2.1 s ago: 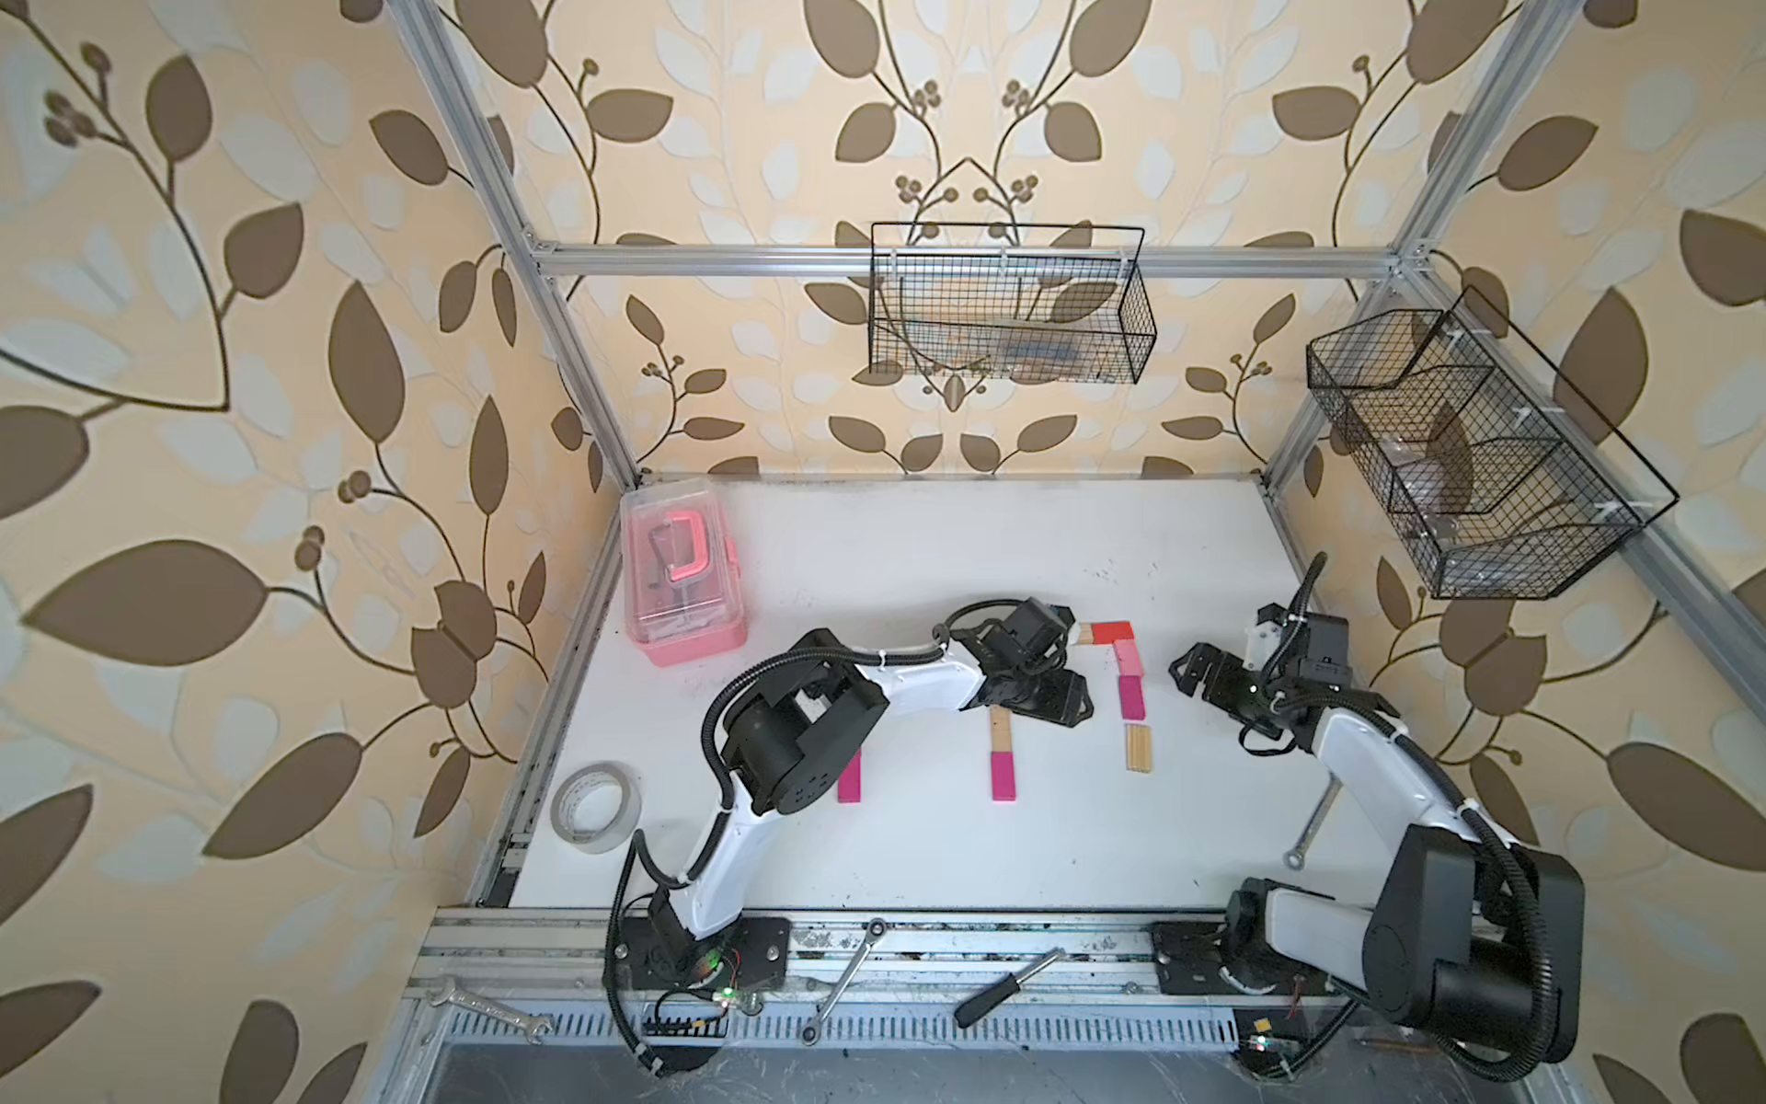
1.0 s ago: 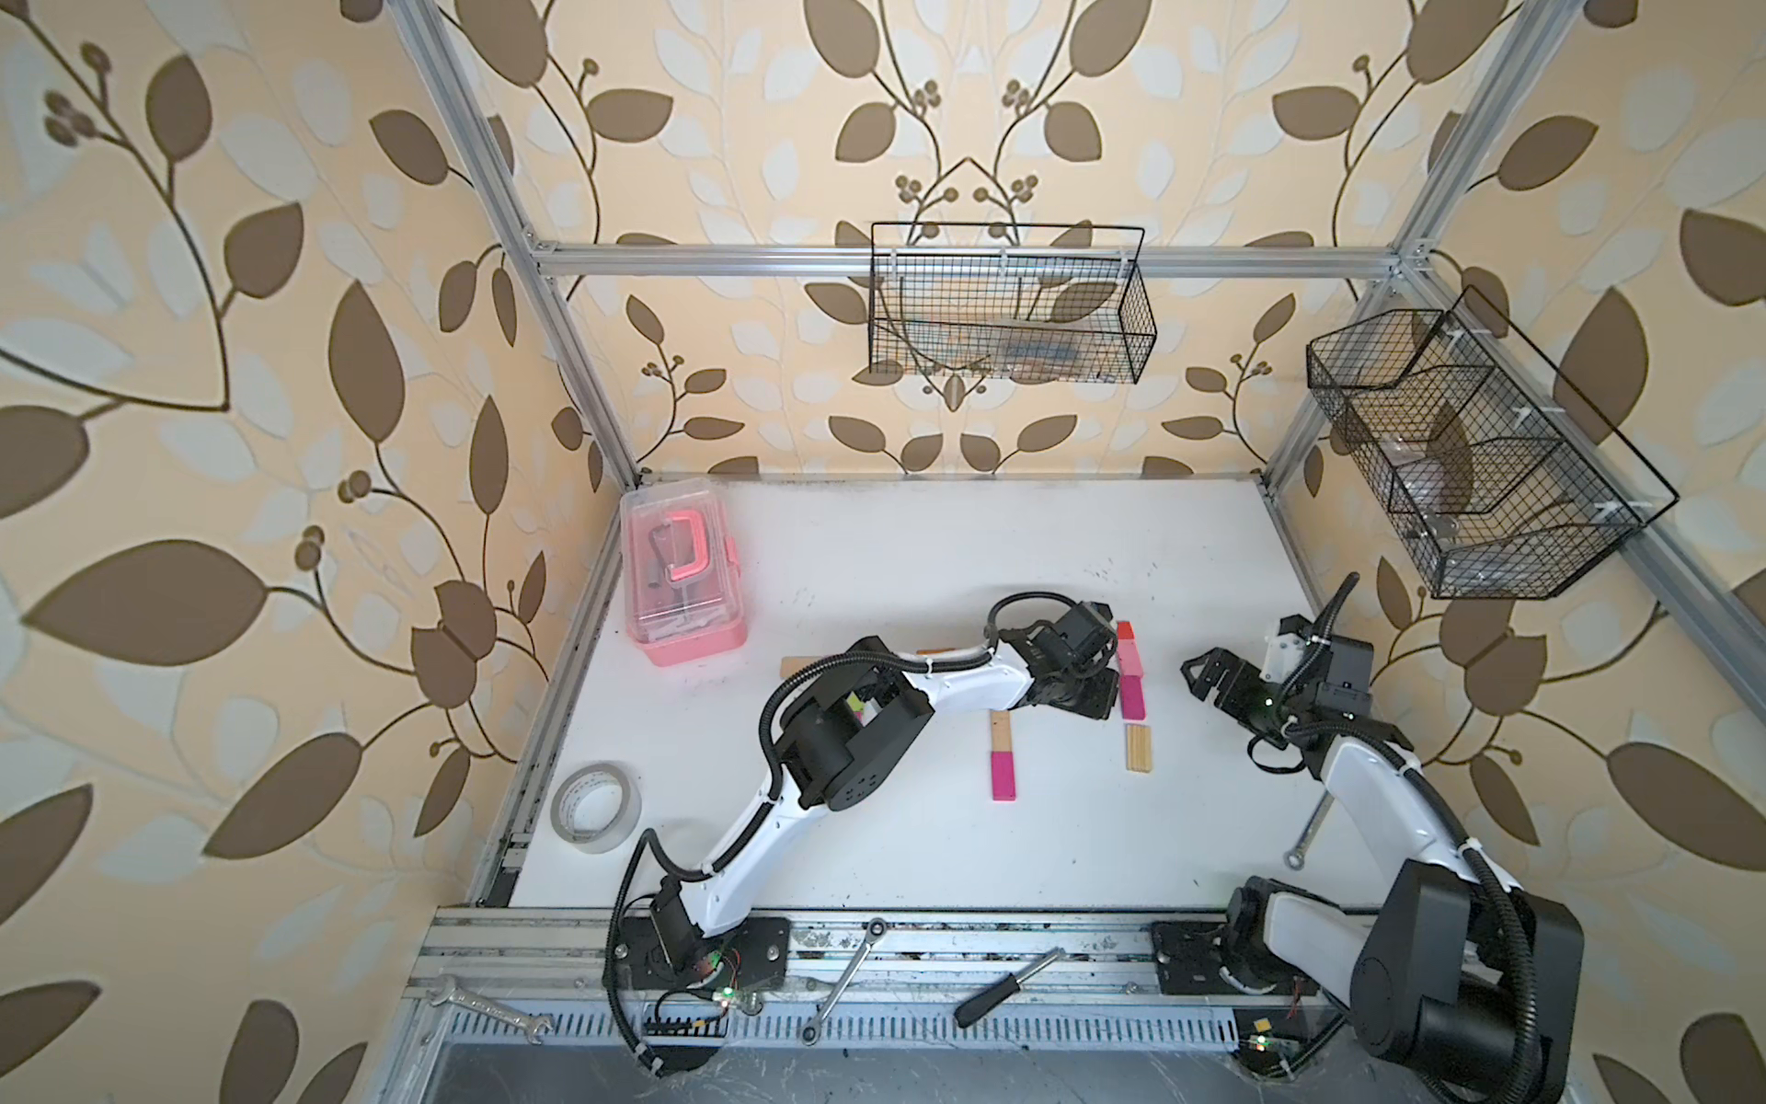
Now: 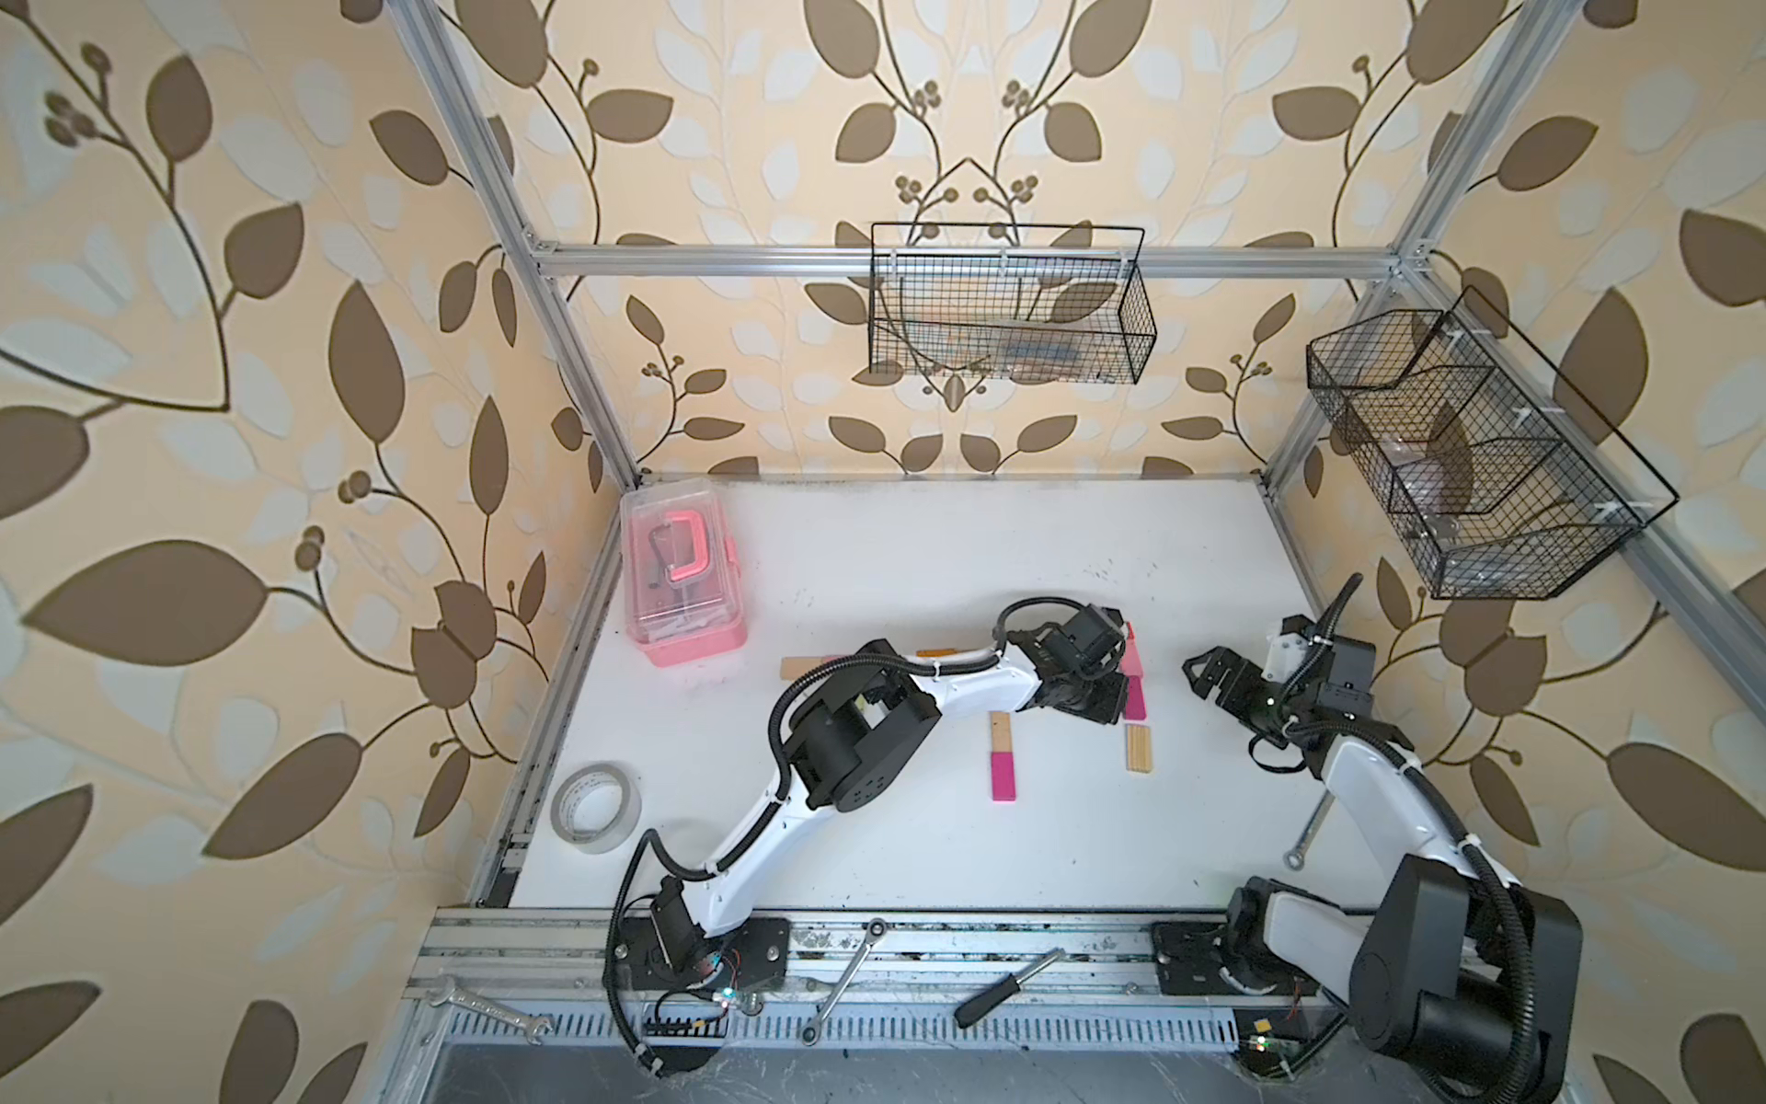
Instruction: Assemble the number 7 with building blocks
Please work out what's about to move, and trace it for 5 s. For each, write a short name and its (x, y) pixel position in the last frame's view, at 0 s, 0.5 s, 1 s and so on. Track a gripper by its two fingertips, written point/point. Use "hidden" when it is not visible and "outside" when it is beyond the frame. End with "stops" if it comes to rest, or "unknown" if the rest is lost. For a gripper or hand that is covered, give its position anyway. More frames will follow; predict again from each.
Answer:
robot's left gripper: (1116, 706)/(1124, 708) (1117, 704)/(1125, 707) (1118, 703)/(1126, 705) (1118, 703)/(1126, 705) (1121, 702)/(1128, 704) (1102, 710)/(1109, 712) (1092, 743)/(1099, 745) (1109, 762)/(1116, 765) stops
robot's right gripper: (1186, 665)/(1238, 699) (1185, 664)/(1237, 698) (1185, 664)/(1236, 698) (1183, 666)/(1234, 700) (1183, 666)/(1233, 700) (1182, 666)/(1231, 699) (1192, 686)/(1213, 701) (1163, 731)/(1169, 735) stops

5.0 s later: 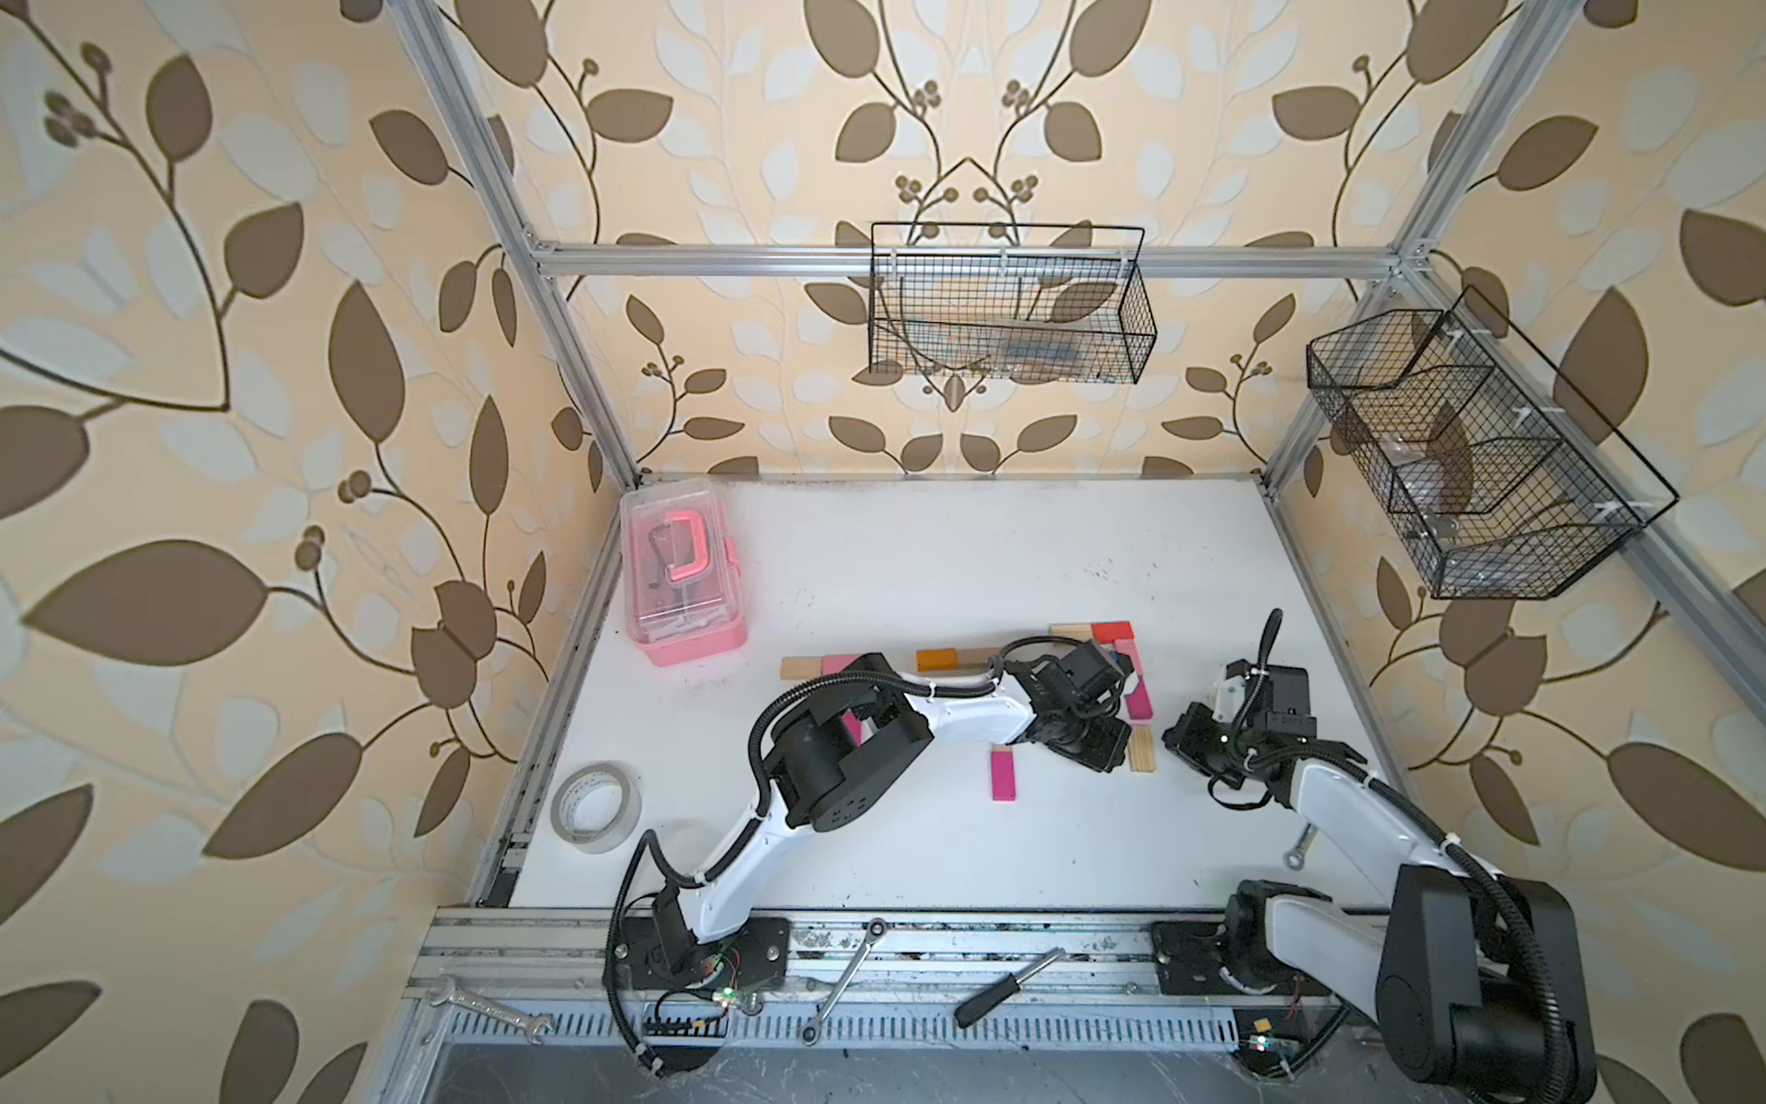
robot's left gripper: (1120, 759)/(1125, 761) (1131, 752)/(1136, 754) (1132, 754)/(1137, 756) (1133, 749)/(1137, 750) (1130, 743)/(1135, 745) (1131, 738)/(1135, 739) (1131, 735)/(1135, 737) (1131, 735)/(1135, 737) (1130, 735)/(1135, 737) (1128, 732)/(1133, 734) (1084, 732)/(1095, 736)

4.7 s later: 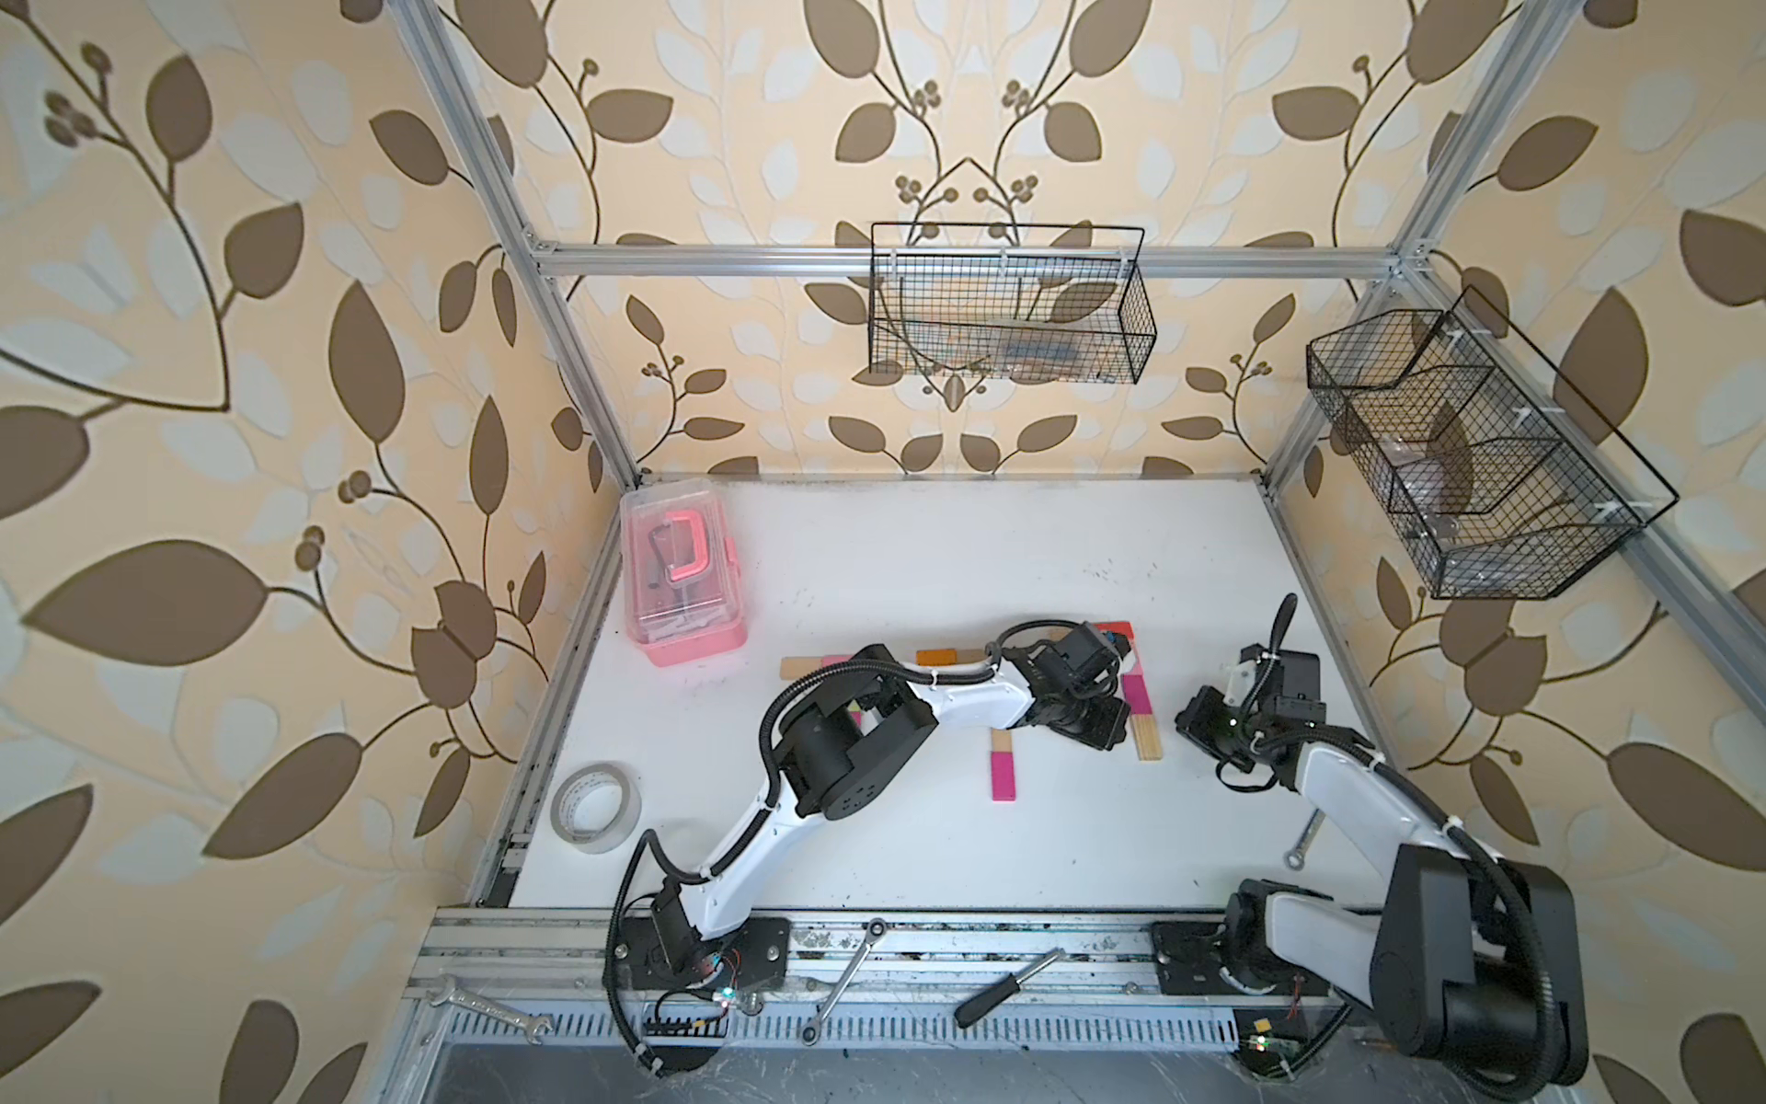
robot's left gripper: (1120, 733)/(1125, 735) (1058, 709)/(1087, 723) (908, 617)/(977, 643) (879, 623)/(949, 651) (879, 625)/(950, 653) (912, 642)/(978, 669) (954, 640)/(1018, 661) (932, 625)/(998, 651) stops
robot's right gripper: (1177, 718)/(1179, 720) (1162, 731)/(1182, 744) (1159, 766)/(1164, 769) (1154, 766)/(1155, 766) (1151, 756)/(1152, 757) (1162, 743)/(1163, 744) (1114, 676)/(1115, 676) (1063, 669)/(1064, 669) (1065, 652)/(1065, 652) stops

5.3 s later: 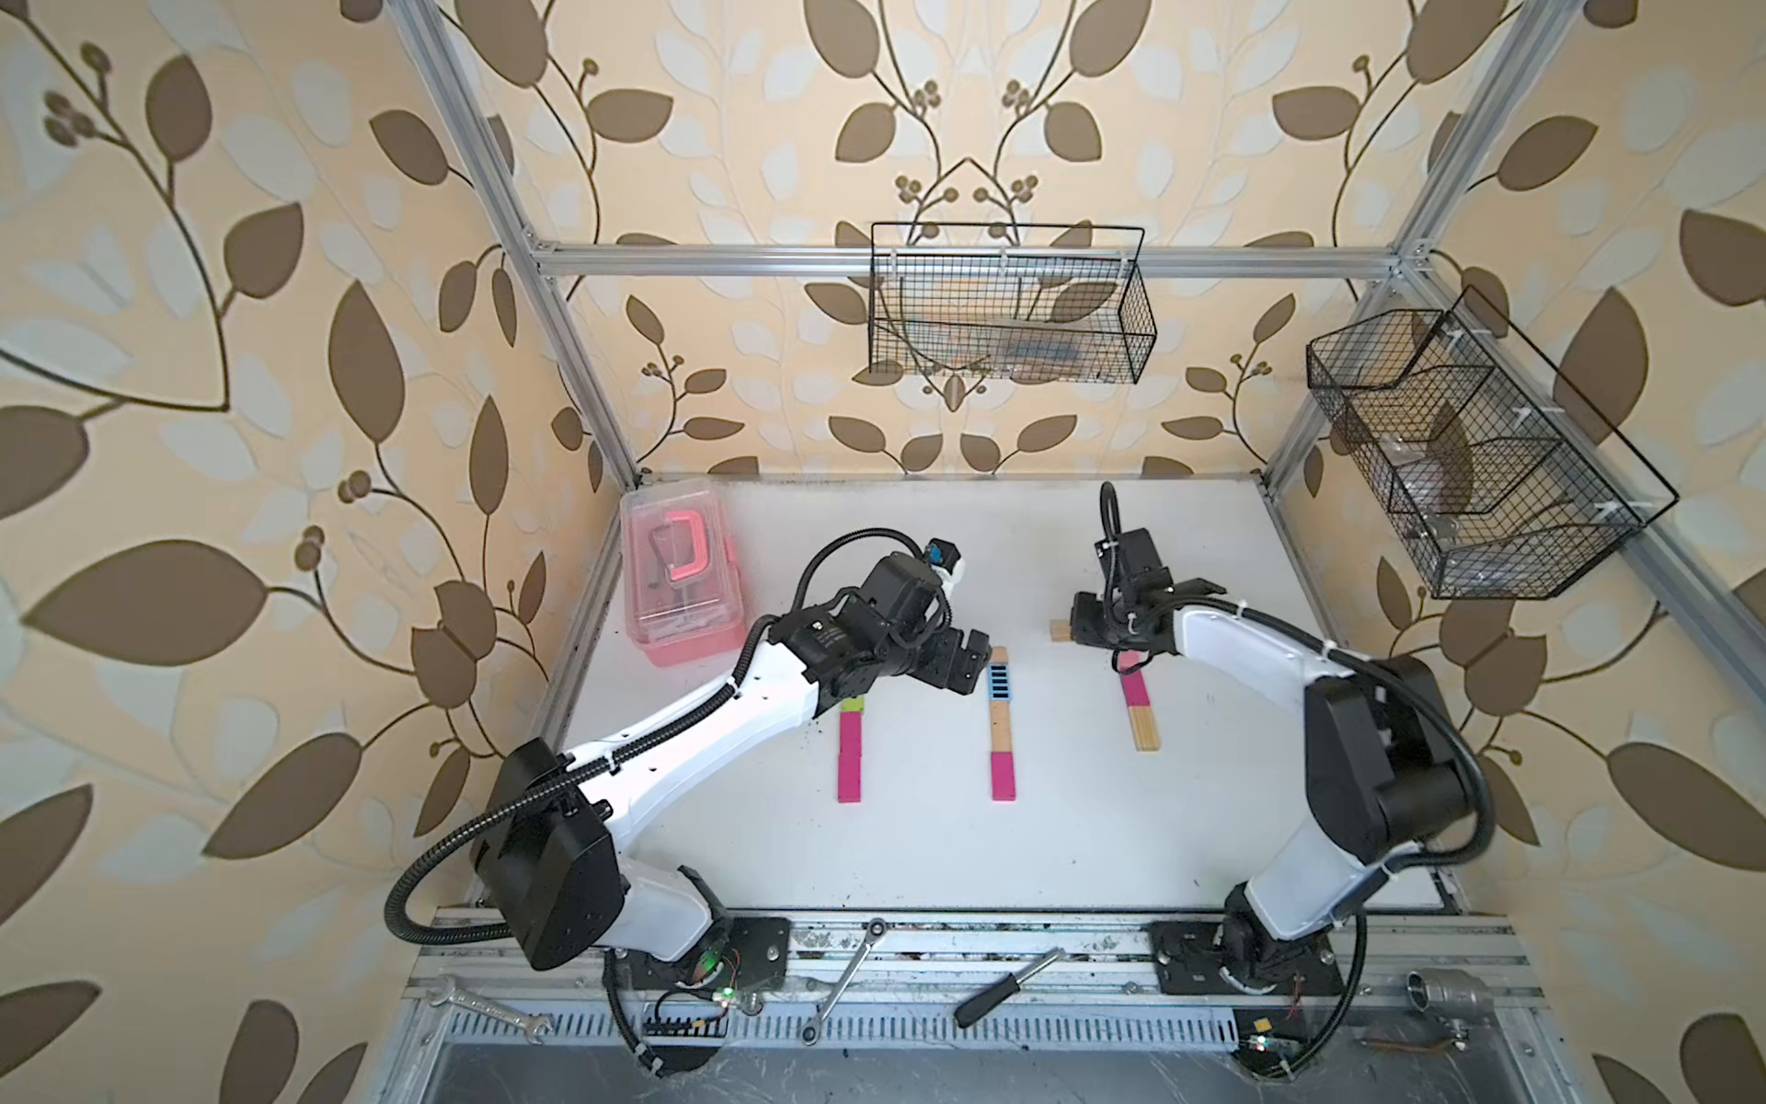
robot's left gripper: (922, 629)/(989, 654) (890, 624)/(959, 652) (876, 624)/(946, 651) (873, 624)/(944, 652) (873, 623)/(944, 652) (873, 624)/(944, 652) (865, 622)/(937, 649) (758, 640)/(830, 659) (682, 649)/(752, 645) (696, 644)/(764, 639) (697, 652)/(764, 644)
robot's right gripper: (1076, 626)/(1089, 629) (1112, 589)/(1160, 591) (1089, 639)/(1098, 639) (1084, 651)/(1085, 651) (1084, 647)/(1085, 647) (1082, 641)/(1083, 641) (1077, 611)/(1109, 611) (1175, 620)/(1247, 628) (1191, 620)/(1264, 630) (1176, 636)/(1250, 642) (1196, 637)/(1269, 651)

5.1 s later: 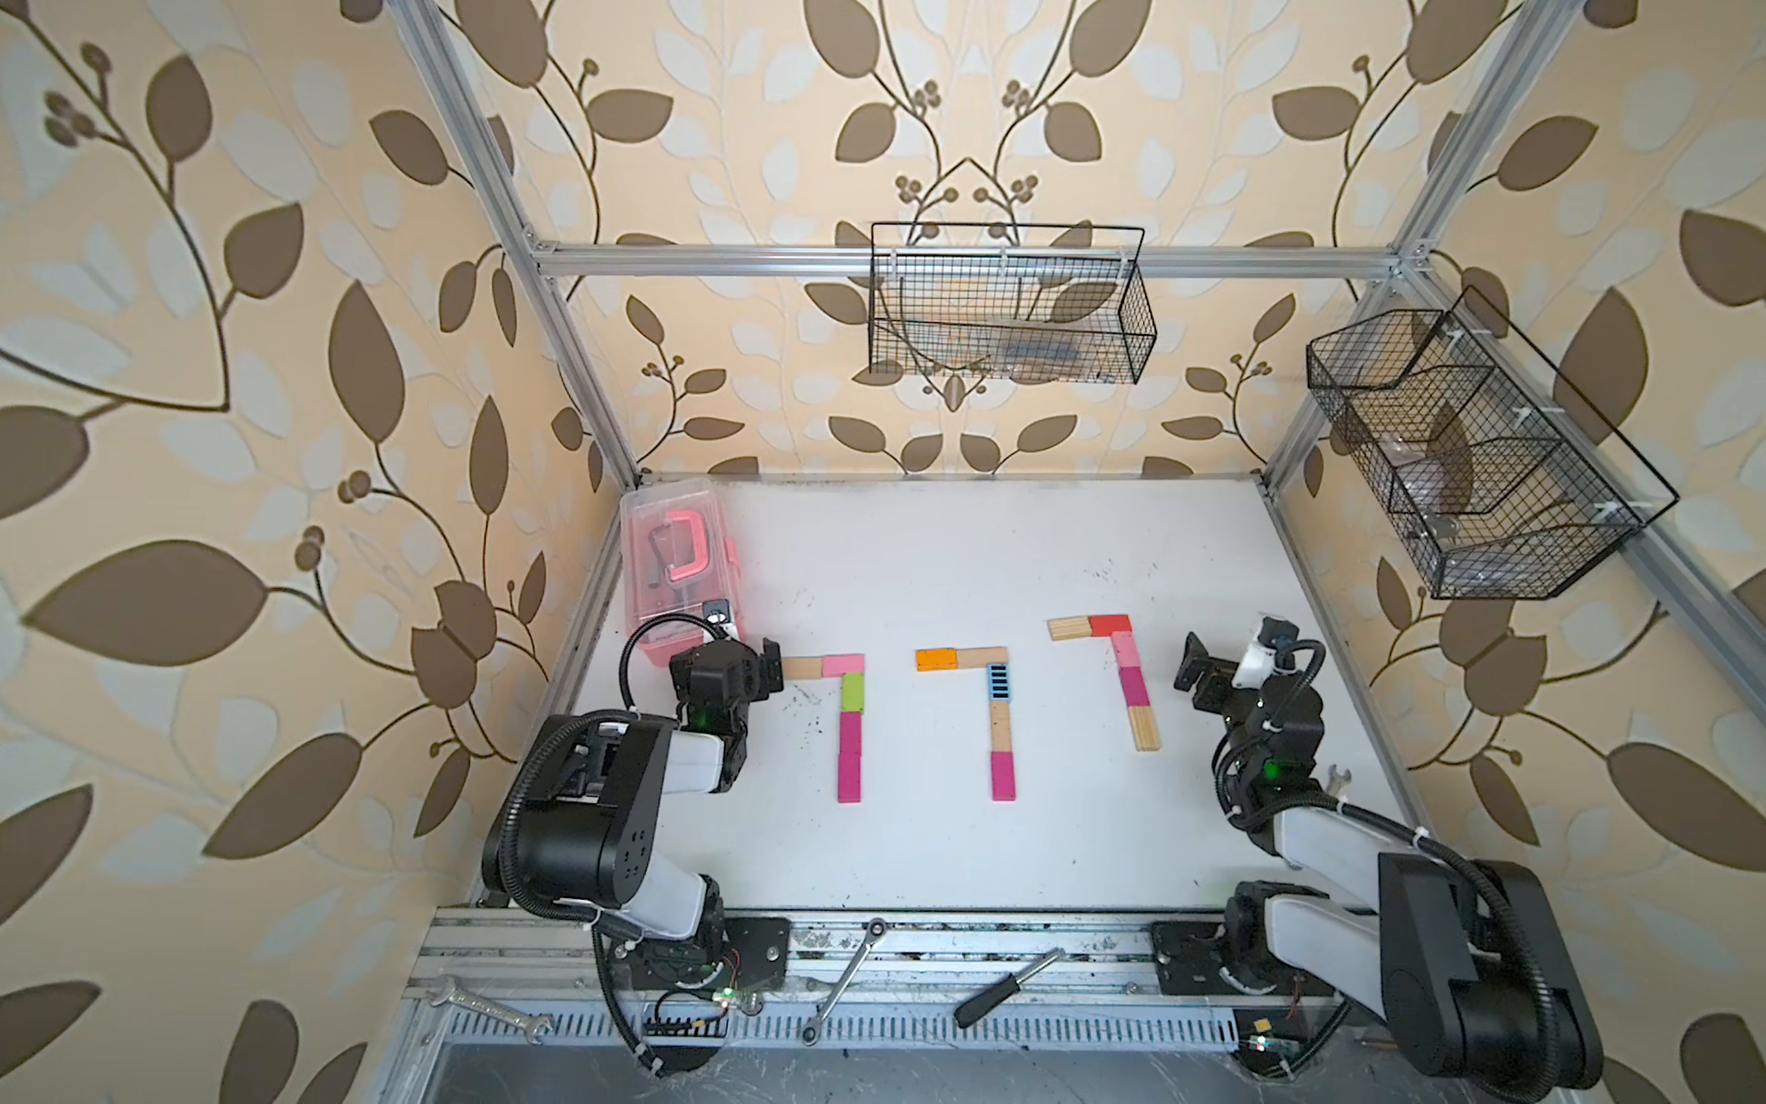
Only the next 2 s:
robot's right gripper: (1190, 637)/(1262, 650) (1158, 643)/(1227, 650) (1157, 643)/(1226, 648) (1140, 645)/(1209, 641) (1144, 643)/(1213, 642)

